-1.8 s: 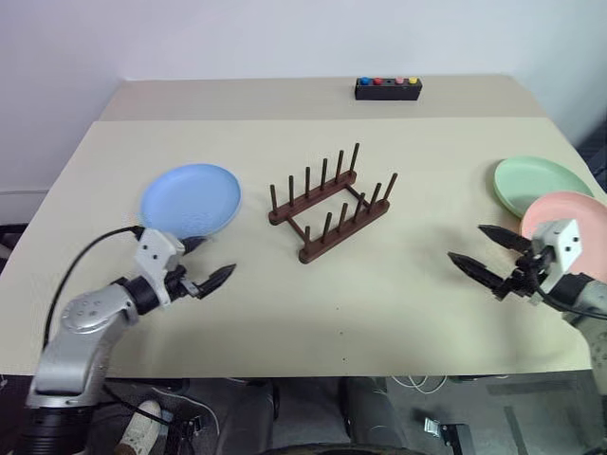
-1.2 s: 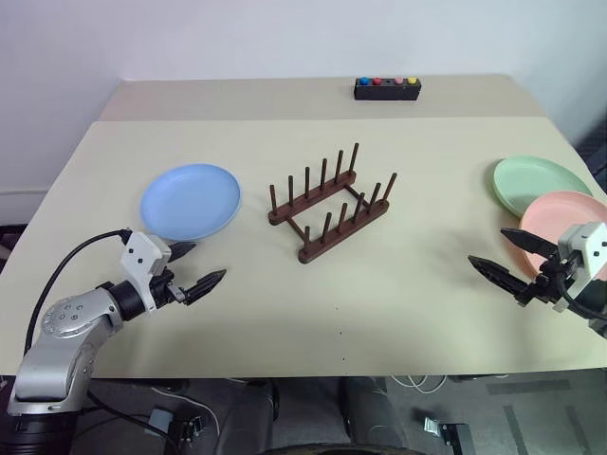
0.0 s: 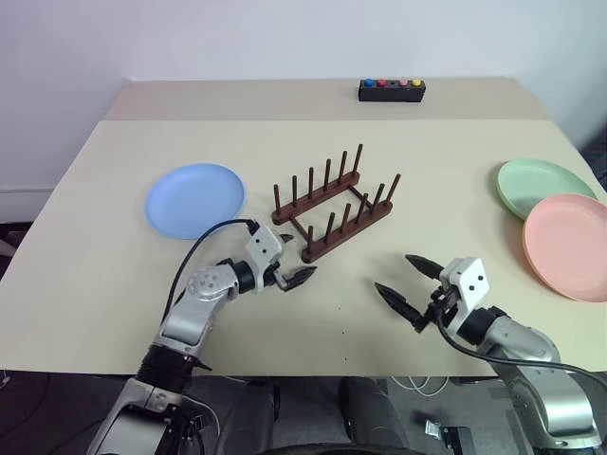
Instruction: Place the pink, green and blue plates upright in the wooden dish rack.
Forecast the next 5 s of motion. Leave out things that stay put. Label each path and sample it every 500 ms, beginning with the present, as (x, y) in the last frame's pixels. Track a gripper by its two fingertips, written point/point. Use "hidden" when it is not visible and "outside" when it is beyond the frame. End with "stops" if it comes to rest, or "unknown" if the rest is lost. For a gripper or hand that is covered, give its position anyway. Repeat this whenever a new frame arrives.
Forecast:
wooden dish rack: (332, 207) (365, 224) (392, 236) (391, 234) (390, 232) (388, 229) (388, 227) (388, 225) (385, 219) (378, 203) (378, 200)
left gripper: (294, 236)/(317, 266) (317, 254)/(328, 276) (336, 262)/(341, 280) (332, 253)/(338, 280) (328, 244)/(335, 279) (321, 245)/(327, 270) (316, 260)/(317, 263) (326, 268)/(327, 272) (338, 261)/(340, 264) (332, 243)/(334, 246) (328, 237)/(330, 240)
right gripper: (374, 282)/(405, 255) (394, 301)/(422, 270) (411, 313)/(439, 280) (412, 314)/(441, 280) (414, 315)/(443, 281) (422, 306)/(441, 283) (435, 288)/(437, 283) (435, 276)/(437, 272) (428, 258)/(431, 254) (421, 239)/(424, 236) (419, 239)/(422, 236)

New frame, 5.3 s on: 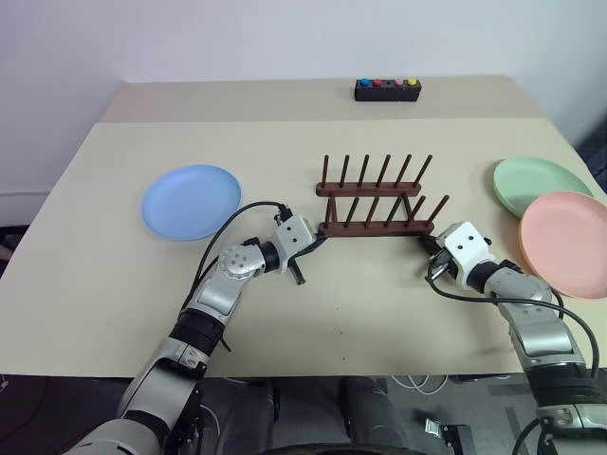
pink plate: (575, 246) (575, 246) (575, 246) (575, 246) (584, 129) (452, 86) (434, 106) (442, 122) (446, 139) (444, 155) (442, 168)
left gripper: (325, 234)/(327, 237) (335, 248)/(338, 251) (363, 272)/(364, 276) (359, 270)/(360, 274) (361, 270)/(362, 274) (355, 259)/(356, 263) (346, 255)/(347, 259) stops
right gripper: (417, 239)/(420, 236) (445, 252)/(459, 247) (503, 266)/(544, 256) (525, 263)/(532, 260) (536, 184)/(542, 179) (437, 127)/(453, 120) (440, 131)/(455, 125) (449, 142)/(465, 137) (457, 152)/(472, 149) (483, 154)/(504, 148) (501, 171)/(530, 161)

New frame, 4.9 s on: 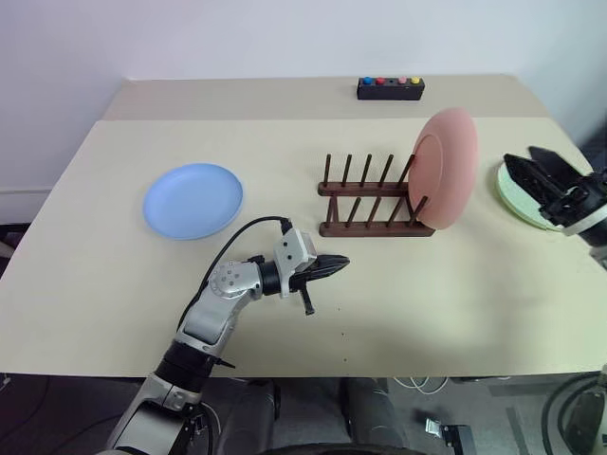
green plate: (549, 194) (546, 191) (560, 185) (557, 161) (518, 27) (366, 82) (390, 120) (395, 136) (394, 168) stops
left gripper: (349, 258)/(350, 262) (354, 257)/(355, 261) (351, 258)/(352, 262) (352, 260)/(353, 264) (355, 259)/(356, 263) (355, 258)/(356, 262) (354, 258)/(355, 262) (354, 258)/(355, 262) (354, 258)/(355, 262) (349, 251)/(350, 255) (343, 246)/(344, 249)
right gripper: (504, 155)/(529, 147) (492, 231)/(533, 217) (515, 218)/(523, 210) (514, 205)/(520, 200) (468, 83)/(476, 76) (366, 143)/(385, 132) (388, 150)/(406, 145) (395, 157)/(413, 154) (385, 169)/(416, 150) (386, 169)/(415, 143) (386, 166)/(418, 136)

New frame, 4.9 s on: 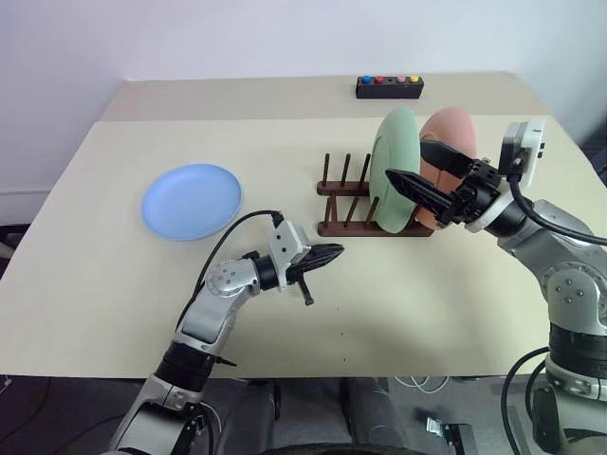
blue plate: (192, 201) (192, 201) (191, 200) (191, 199) (202, 187) (252, 135) (302, 83) (331, 75) (349, 78) (343, 78) (325, 38)
left gripper: (343, 246)/(344, 249) (343, 246)/(344, 249) (274, 228)/(268, 236) (205, 211)/(193, 222) (165, 189)/(159, 194) (203, 123)/(198, 127) (242, 57)/(237, 60) (267, 44)/(262, 46) (288, 43)/(268, 43) (152, 0)/(76, 0) (217, 184)/(252, 206)
right gripper: (385, 171)/(415, 140) (392, 150)/(426, 118) (367, 178)/(396, 136) (343, 207)/(365, 153) (329, 222)/(348, 163) (327, 200)/(346, 140) (325, 179)/(344, 117) (328, 169)/(337, 134) (332, 163)/(331, 155) (330, 165)/(328, 155) (303, 114)/(314, 105)

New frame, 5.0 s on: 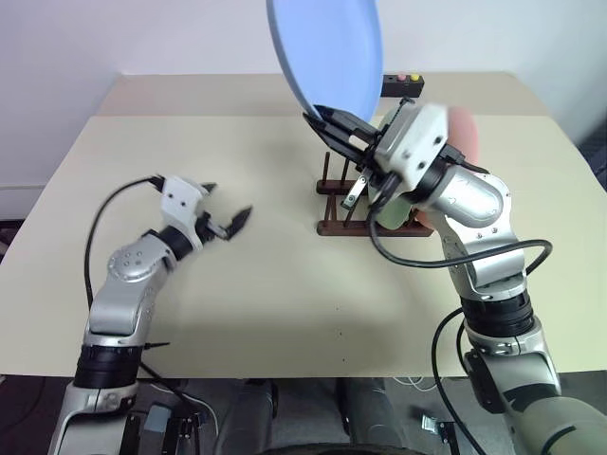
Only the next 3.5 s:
blue plate: (325, 38) (324, 88) (340, 121) (344, 138) (343, 162) stops
left gripper: (217, 184)/(252, 206) (262, 229)/(286, 262) (281, 236)/(304, 272) (282, 233)/(306, 269) (282, 234)/(305, 270) (281, 235)/(304, 270) (263, 232)/(289, 264) (255, 239)/(282, 269)
right gripper: (303, 114)/(314, 105) (321, 117)/(337, 111) (337, 130)/(353, 128) (342, 134)/(358, 133) (335, 134)/(358, 131) (331, 134)/(366, 104) (401, 222)/(436, 180) (431, 272)/(462, 239)

